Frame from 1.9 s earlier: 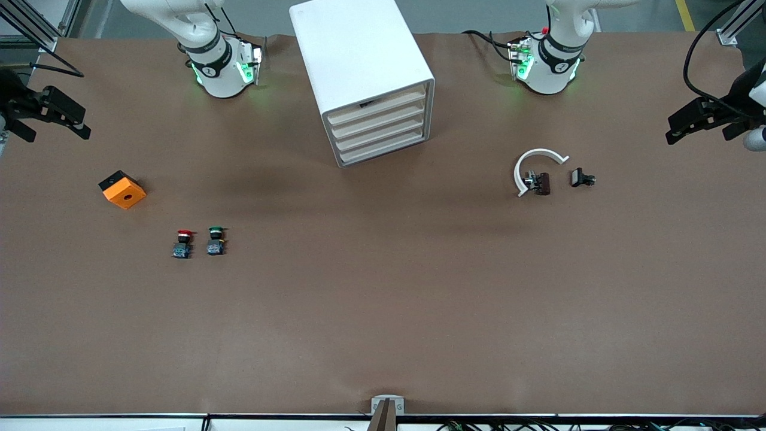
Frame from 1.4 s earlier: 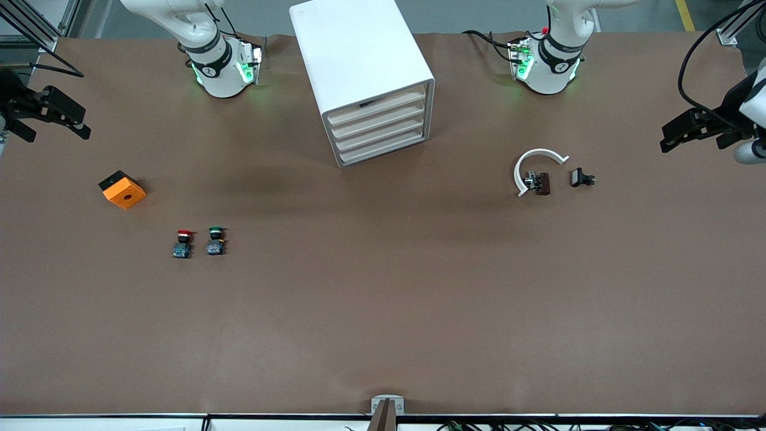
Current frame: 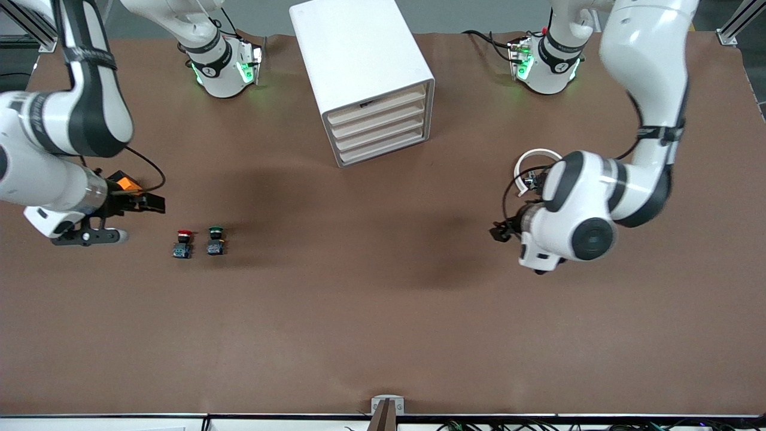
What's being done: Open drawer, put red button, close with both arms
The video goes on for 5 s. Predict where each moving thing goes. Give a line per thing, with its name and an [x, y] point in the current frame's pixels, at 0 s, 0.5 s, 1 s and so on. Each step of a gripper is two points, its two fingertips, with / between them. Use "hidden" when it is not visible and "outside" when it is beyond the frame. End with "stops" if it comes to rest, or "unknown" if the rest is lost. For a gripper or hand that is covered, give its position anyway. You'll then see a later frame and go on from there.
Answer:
red push button: [183, 244] [183, 244] [183, 244] [182, 244] [179, 245] [176, 245] [227, 211] [280, 176] [340, 159] [377, 157] [387, 157]
white cabinet drawer: [369, 99] [369, 99] [369, 99] [369, 101] [370, 104] [371, 106] [378, 121] [385, 136] [389, 144] stops
robot's left gripper: [498, 225]/[528, 205] [440, 208]/[456, 179] [395, 173]/[399, 144] [386, 141]/[385, 114] [383, 127]/[382, 110] [385, 122]/[385, 118] [398, 150]/[397, 147] [407, 175]/[406, 164] [430, 211]/[430, 180] [454, 224]/[465, 190] [483, 241]/[504, 210]
robot's right gripper: [122, 211]/[160, 208] [148, 227]/[181, 226] [160, 241]/[191, 241] [166, 249]/[191, 249] [172, 252]/[186, 252] [168, 254]/[182, 253] [184, 220]/[199, 221] [244, 182]/[260, 188] [331, 158]/[343, 168] [367, 155]/[375, 167] [378, 150]/[386, 162]

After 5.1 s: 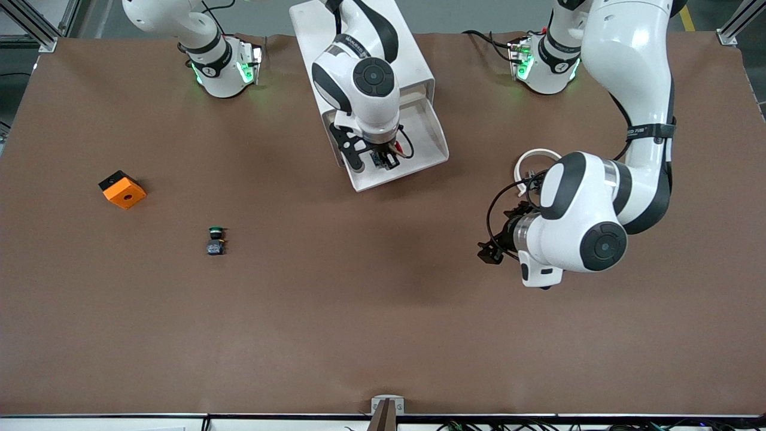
red push button: [388, 157] [388, 158] [387, 157] [378, 139] [370, 119] stops
white cabinet drawer: [389, 144] [389, 144] [389, 144] [378, 122] [369, 100] stops
robot's left gripper: [481, 244]/[505, 215] [450, 235]/[483, 220] [398, 206]/[430, 198] [379, 166]/[411, 162] [368, 144]/[399, 140] [364, 138]/[395, 133] [420, 205]/[453, 192] [513, 246]/[547, 226] [588, 210]/[631, 192] [620, 170]/[670, 159] [656, 147]/[707, 143]
robot's right gripper: [378, 152]/[385, 164] [379, 148]/[393, 169] [337, 135]/[357, 169] [225, 118]/[260, 145] [108, 143]/[150, 152] [58, 170]/[102, 170] [43, 173]/[90, 172] [38, 172]/[85, 171] stops

